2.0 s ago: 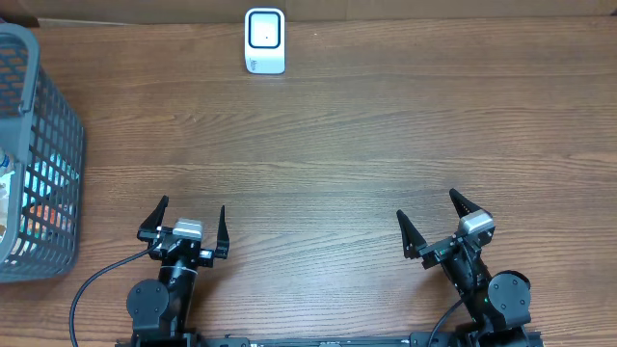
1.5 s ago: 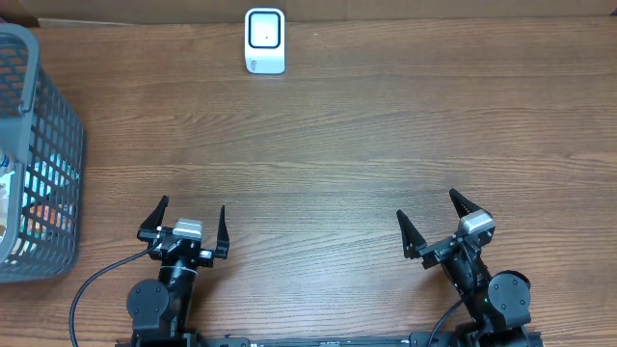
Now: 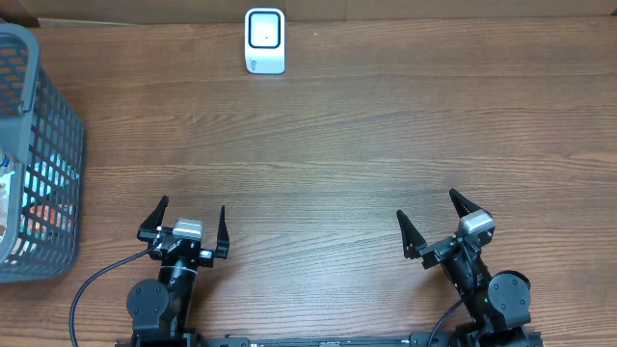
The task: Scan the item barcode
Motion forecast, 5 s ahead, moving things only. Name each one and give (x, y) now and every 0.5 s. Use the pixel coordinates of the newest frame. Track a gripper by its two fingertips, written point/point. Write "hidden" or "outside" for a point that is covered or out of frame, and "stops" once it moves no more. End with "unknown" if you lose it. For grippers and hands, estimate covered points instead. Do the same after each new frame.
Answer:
robot's left gripper: (168, 199)/(221, 207) (168, 198)/(221, 207) (168, 199)/(221, 207) (168, 198)/(221, 207) (168, 199)/(221, 207) (168, 198)/(221, 207) (158, 200)/(213, 204) (140, 165)/(201, 170) (127, 90)/(192, 97) (68, 71)/(138, 67) outside/(10, 84)
robot's right gripper: (402, 212)/(449, 192) (402, 212)/(449, 192) (402, 212)/(449, 192) (402, 212)/(449, 192) (402, 212)/(449, 192) (403, 210)/(450, 190) (413, 203)/(463, 188) (422, 203)/(475, 188) (418, 187)/(471, 171) (393, 162)/(439, 149) (384, 166)/(428, 155)

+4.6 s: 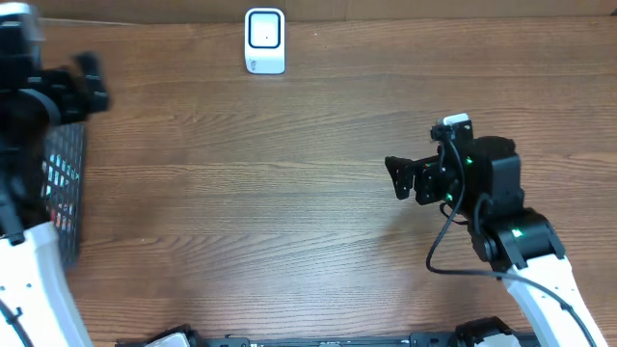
robot's left gripper: (22, 71)/(95, 58) outside/(1, 91) outside outside outside outside outside outside/(4, 144) outside/(11, 149) outside outside
robot's right gripper: (390, 162)/(436, 150) (383, 166)/(427, 155) (383, 167)/(426, 155) (383, 167)/(426, 155) (383, 167)/(426, 155) (383, 167)/(426, 155) (381, 169)/(424, 158) (380, 166)/(423, 155) stops

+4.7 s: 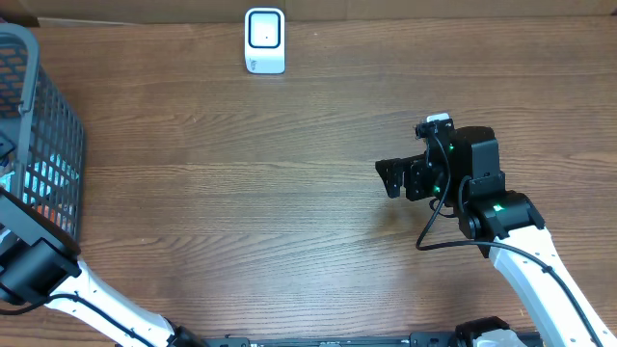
small jar with green lid: hidden hidden hidden (179, 92) (246, 128) (301, 158) (305, 167) stops
robot's left gripper: outside outside outside (102, 82)/(141, 73) (243, 120)/(273, 120) (292, 150)/(319, 150) (283, 143)/(328, 145) (144, 59)/(199, 38) outside outside outside/(24, 165)

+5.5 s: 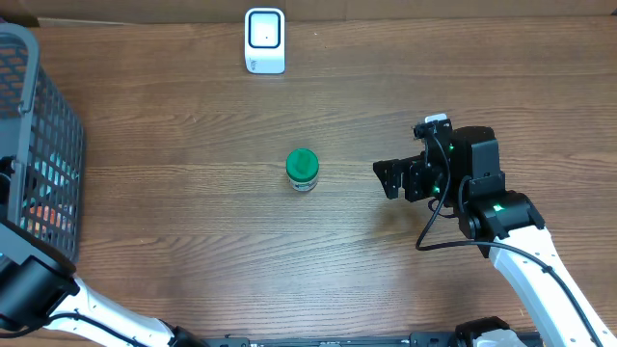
teal soft packet: (37, 176) (20, 145) (33, 112) (163, 127) (261, 162) (266, 162) stops
small orange packet: (45, 216) (45, 216) (45, 216) (45, 216) (45, 216) (45, 216) hidden hidden hidden (45, 216) (37, 207)
robot's left gripper: (24, 191)/(38, 173) (30, 172)/(31, 171) outside (165, 114)/(166, 114) (254, 158)/(255, 158) (238, 150)/(272, 154) (151, 80)/(198, 69) outside outside/(13, 180) (31, 238)/(49, 204) (47, 225)/(48, 223)

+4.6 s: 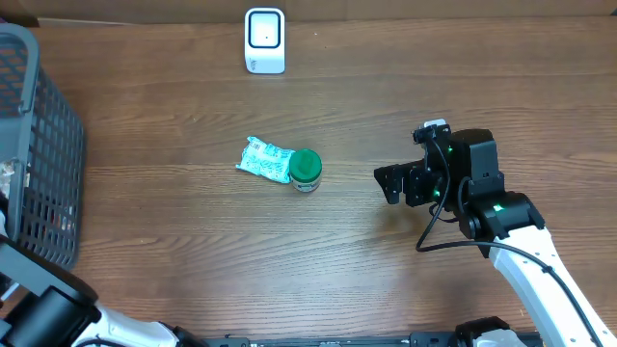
small orange packet: (45, 216) (35, 204) (15, 175) (60, 112) (264, 107) (298, 126) (331, 144) (351, 155) stops
robot's left gripper: (37, 238)/(53, 209) (44, 221)/(45, 219) outside (52, 106)/(54, 105) (265, 103)/(266, 103) (342, 135)/(358, 138) (241, 70)/(269, 64) outside/(0, 102) outside/(16, 171) (48, 215)/(64, 194) (50, 215)/(68, 194)

